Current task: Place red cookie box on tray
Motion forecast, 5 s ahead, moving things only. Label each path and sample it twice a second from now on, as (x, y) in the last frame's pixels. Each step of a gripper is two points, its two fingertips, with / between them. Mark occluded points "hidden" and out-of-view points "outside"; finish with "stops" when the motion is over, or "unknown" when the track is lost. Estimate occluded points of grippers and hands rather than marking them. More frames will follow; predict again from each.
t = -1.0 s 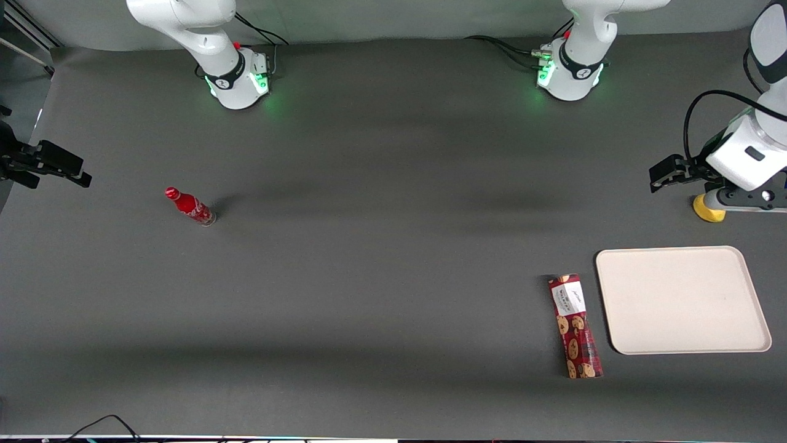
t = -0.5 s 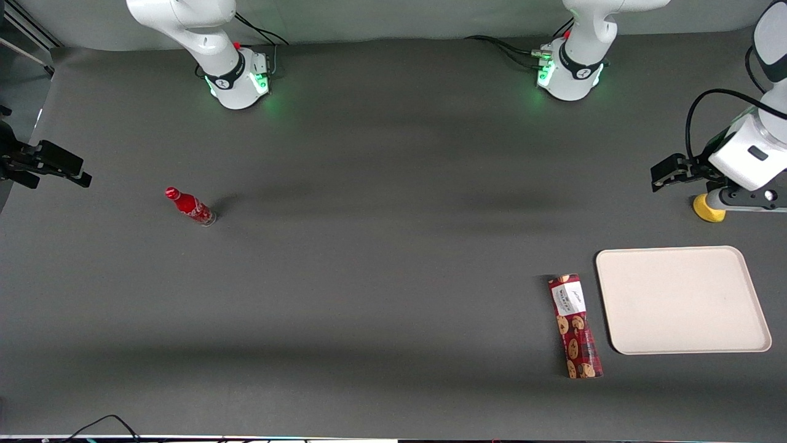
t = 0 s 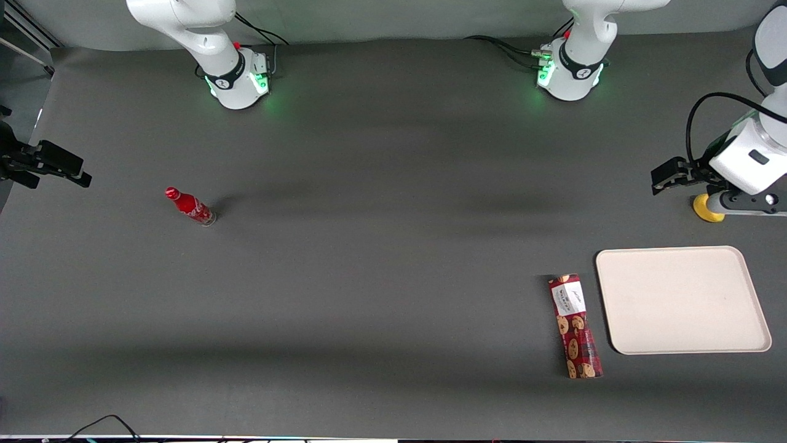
red cookie box: (575, 326) (575, 326) (575, 326) (575, 326) (574, 325) (569, 320) (585, 303) (635, 279) (667, 290) (693, 290) (736, 286)
gripper: (655, 191)/(705, 193) (647, 243)/(696, 245) (599, 307)/(642, 309) (571, 328)/(608, 330) (564, 324)/(597, 326) (566, 321)/(572, 321) (579, 302)/(582, 302) (633, 273)/(636, 274) (662, 285)/(666, 285) (670, 286)/(673, 286) (729, 281)/(733, 282)

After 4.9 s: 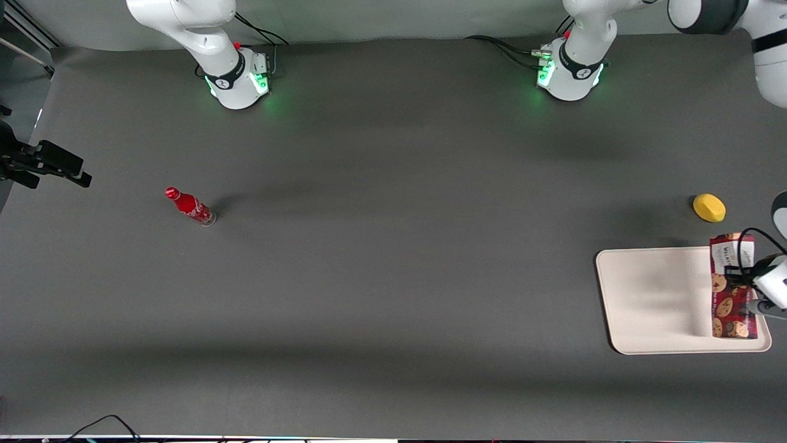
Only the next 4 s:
red cookie box: (734, 285) (750, 293) stops
gripper: (728, 282)/(731, 282) (746, 285)/(749, 286) (740, 292)/(743, 292) (737, 291)/(753, 291) (731, 289)/(769, 290) (755, 287)/outside (730, 247)/(777, 247) (670, 201)/(718, 199) (665, 191)/(713, 190)

